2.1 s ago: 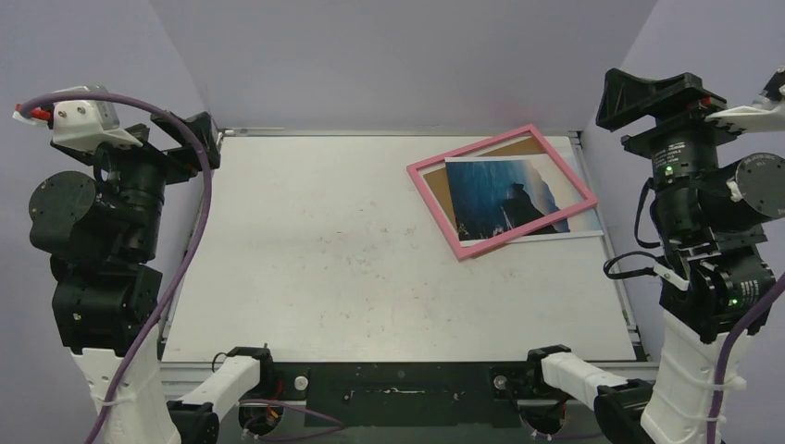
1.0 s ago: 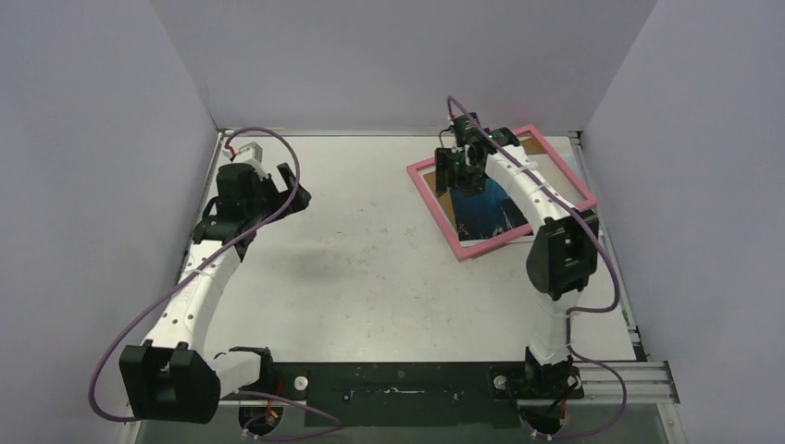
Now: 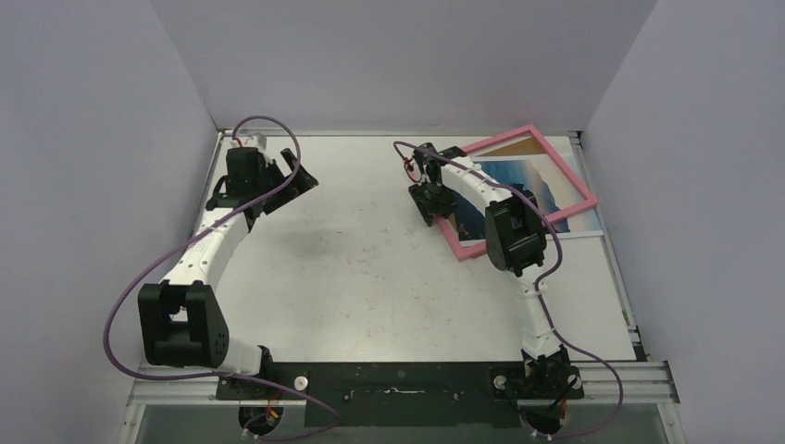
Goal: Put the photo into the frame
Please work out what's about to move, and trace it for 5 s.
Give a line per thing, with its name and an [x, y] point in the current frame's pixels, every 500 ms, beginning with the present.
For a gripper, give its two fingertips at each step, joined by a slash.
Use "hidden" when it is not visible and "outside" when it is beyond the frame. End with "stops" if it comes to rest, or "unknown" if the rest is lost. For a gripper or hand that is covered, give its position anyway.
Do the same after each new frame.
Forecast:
pink wooden picture frame: [499, 188] [493, 185] [477, 163] [447, 164] [413, 148] [341, 141] [318, 127] [308, 127] [310, 138] [333, 152] [343, 171]
robot's left gripper: [289, 197]/[317, 181] [295, 193]/[321, 177] [300, 204]/[324, 186] [298, 212]/[321, 190] [307, 225]/[321, 192] [323, 230]/[319, 191] [333, 225]/[318, 186] [334, 202]/[328, 189] [335, 214]/[330, 203] [334, 224]/[331, 216] [332, 230]/[331, 222]
robot's right gripper: [429, 225]/[443, 219] [431, 223]/[438, 219] [415, 200]/[423, 196] [383, 181]/[391, 179] [352, 133]/[360, 135] [300, 113]/[305, 118] [291, 101]/[295, 106] [283, 112]/[287, 116] [310, 136]/[313, 140] [343, 120]/[357, 134] [370, 131]/[388, 148]

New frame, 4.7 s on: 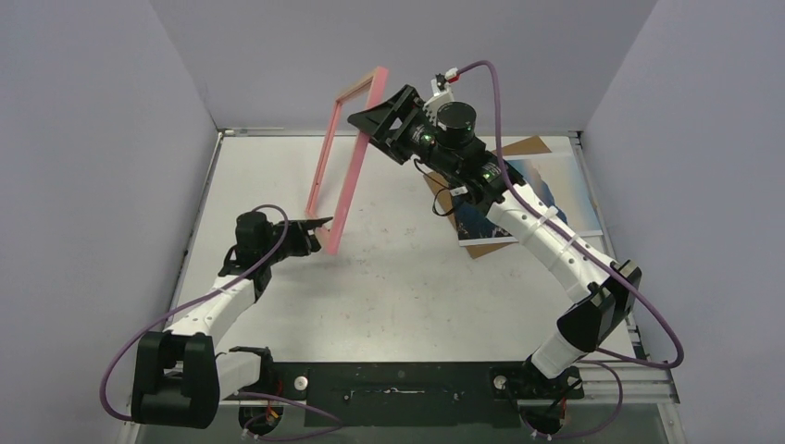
pink wooden picture frame: [340, 159] [346, 182] [351, 204] [351, 220] [361, 229] stops
robot's left gripper: [335, 227]/[332, 219] [331, 238]/[331, 229] [309, 248]/[311, 240] [300, 247]/[305, 241] [304, 239]/[310, 234] [311, 235]/[318, 232] [301, 239]/[311, 236] [291, 232]/[309, 227] [298, 208]/[318, 201] [275, 213]/[293, 201] [277, 215]/[295, 203]
robot's right gripper: [352, 118]/[368, 135] [392, 145]/[408, 160] [422, 192]/[436, 208] [430, 222]/[449, 237] [455, 242]/[482, 253] [456, 244]/[484, 254] [456, 239]/[484, 249] [468, 236]/[495, 247] [452, 229]/[479, 223] [449, 242]/[472, 228] [452, 244]/[472, 229]

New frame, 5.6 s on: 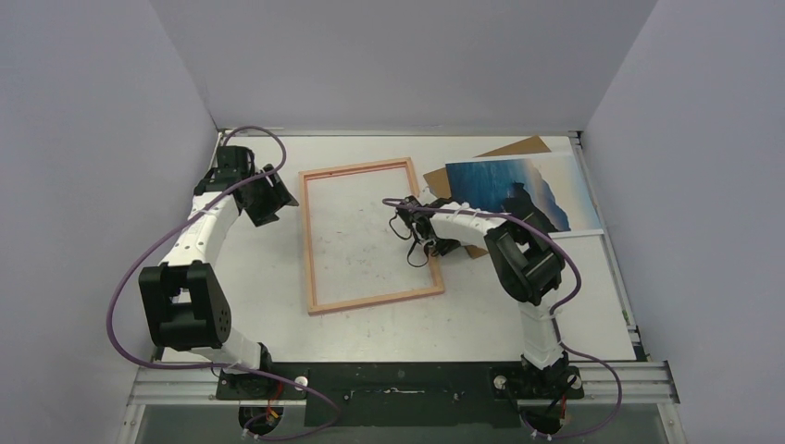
blue seascape photo: [521, 196] [522, 195] [522, 195] [522, 195] [522, 195] [522, 195] [521, 196] [514, 203] [509, 205] [505, 207] [502, 207]
clear plastic sheet: [521, 196] [522, 195] [522, 195] [522, 195] [522, 195] [522, 195] [521, 196] [514, 203] [509, 205] [505, 207] [502, 207]
robot's left gripper: [279, 216]/[296, 203] [282, 217]/[300, 204] [317, 222]/[334, 211] [392, 210]/[408, 204] [425, 201]/[438, 195] [461, 199]/[471, 195] [476, 236]/[484, 235] [471, 248]/[482, 250] [444, 240]/[455, 241] [437, 236]/[449, 237] [434, 234]/[444, 234]
robot's right gripper: [460, 243]/[477, 229] [464, 226]/[480, 215] [476, 215]/[499, 210] [492, 217]/[519, 229] [476, 204]/[491, 213] [509, 196]/[529, 210] [539, 215]/[561, 233] [544, 218]/[566, 238] [570, 226]/[589, 248] [583, 241]/[600, 265] [576, 242]/[585, 263]

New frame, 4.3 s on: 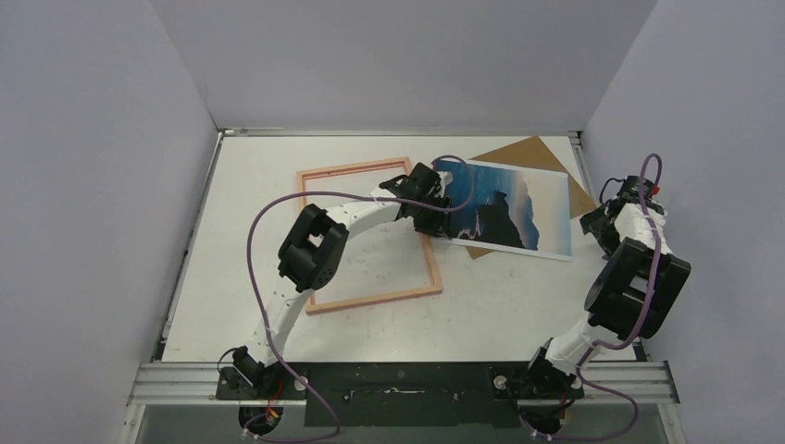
robot's left gripper: [437, 236]/[449, 237] [434, 234]/[445, 235] [429, 226]/[439, 226] [422, 205]/[433, 206] [416, 188]/[430, 189] [416, 188]/[434, 190] [417, 195]/[439, 199] [443, 199]/[461, 202] [470, 226]/[483, 229] [465, 220]/[478, 223] [464, 220]/[477, 222]
robot's right gripper: [586, 234]/[604, 257] [574, 246]/[585, 267] [577, 239]/[588, 260] [558, 227]/[567, 246] [529, 244]/[539, 264] [525, 274]/[537, 298] [521, 277]/[530, 297] [518, 268]/[526, 287] [515, 264]/[521, 282] [516, 264]/[523, 284] [518, 263]/[528, 286]

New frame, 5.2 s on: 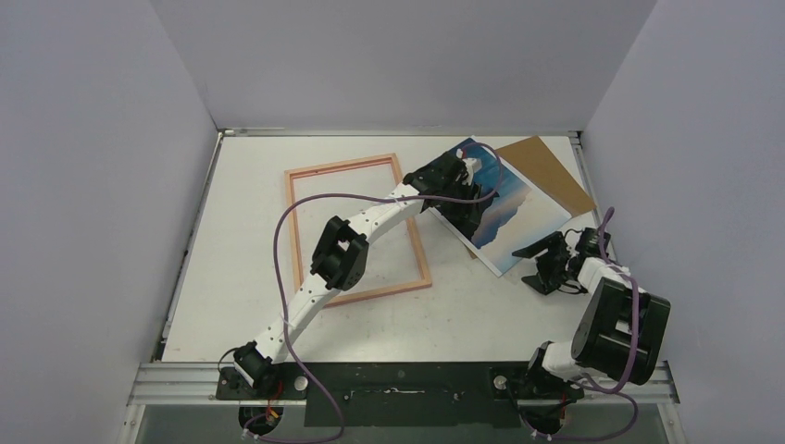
blue seascape photo: [493, 204] [488, 199] [488, 197] [489, 195] [491, 196] [493, 197] [495, 196] [506, 197] [513, 205] [511, 206] [505, 195]
clear plastic sheet: [493, 204] [488, 199] [488, 197] [489, 196] [491, 197] [493, 199] [495, 199] [506, 201] [514, 208] stops
robot's left gripper: [464, 220]/[477, 223] [459, 215]/[472, 217] [458, 214]/[472, 217] [457, 213]/[470, 215] [454, 212]/[469, 213] [451, 210]/[466, 211] [449, 209]/[466, 210] [432, 191]/[455, 196] [427, 170]/[452, 178] [443, 164]/[463, 183] [470, 209]/[475, 239]
robot's right gripper: [513, 256]/[523, 280] [508, 248]/[515, 271] [504, 247]/[508, 267] [505, 252]/[506, 257] [508, 249]/[509, 251] [509, 252]/[510, 259] [511, 255]/[511, 257] [528, 240]/[528, 243] [543, 258]/[543, 261] [564, 251]/[565, 254] [564, 248]/[564, 252]

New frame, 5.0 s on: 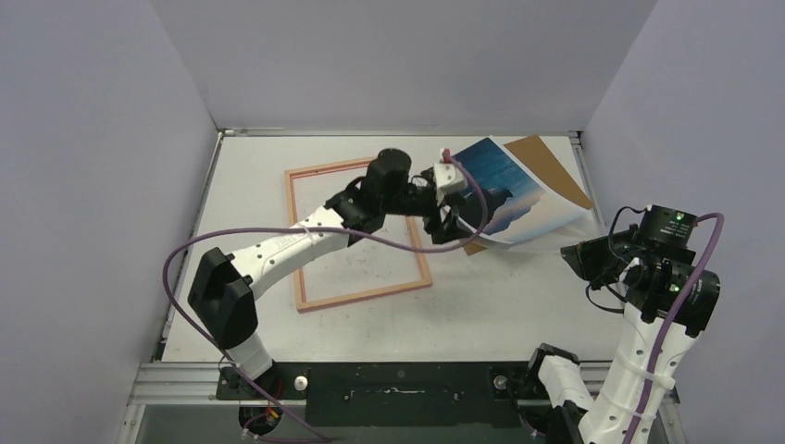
clear plastic sheet: [513, 206] [511, 206] [510, 208] [510, 212] [510, 209] [504, 192] [462, 157] [419, 122] [403, 112] [409, 105] [419, 98]
robot's left gripper: [469, 204]/[475, 233] [506, 225]/[507, 260] [519, 246]/[521, 265] [523, 250]/[523, 252] [520, 244]/[520, 246] [487, 177]/[488, 179] [432, 128]/[433, 130] [397, 82]/[399, 84] [394, 78]/[397, 79] [372, 50]/[374, 52] [365, 16]/[367, 17]
robot's right gripper: [564, 249]/[565, 252] [558, 244]/[558, 248] [554, 248]/[554, 251] [552, 251]/[552, 254] [555, 210]/[545, 252] [591, 118]/[572, 163] [603, 85]/[594, 118] [585, 82]/[587, 108] [470, 115]/[485, 139] [470, 109]/[484, 125] [478, 89]/[477, 85]

